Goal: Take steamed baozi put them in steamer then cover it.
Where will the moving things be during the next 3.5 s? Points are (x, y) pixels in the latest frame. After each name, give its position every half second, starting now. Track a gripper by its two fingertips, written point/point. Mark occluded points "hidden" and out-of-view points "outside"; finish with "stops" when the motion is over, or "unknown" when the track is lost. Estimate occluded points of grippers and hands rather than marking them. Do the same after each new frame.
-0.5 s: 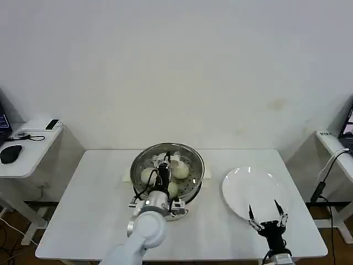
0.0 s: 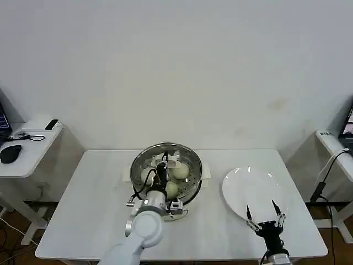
robot's left gripper: (171, 155)/(171, 155) (170, 155)/(170, 155) (168, 149)/(170, 163) (165, 153)/(168, 167) (152, 157)/(160, 171) (105, 171)/(128, 179) (84, 199)/(109, 200) (85, 210)/(109, 210)
robot's right gripper: (249, 203)/(270, 199) (248, 204)/(268, 199) (245, 204)/(266, 199) (245, 204)/(265, 200) (244, 205)/(264, 200) (245, 205)/(265, 200) (232, 208)/(251, 203) (227, 210)/(246, 205)

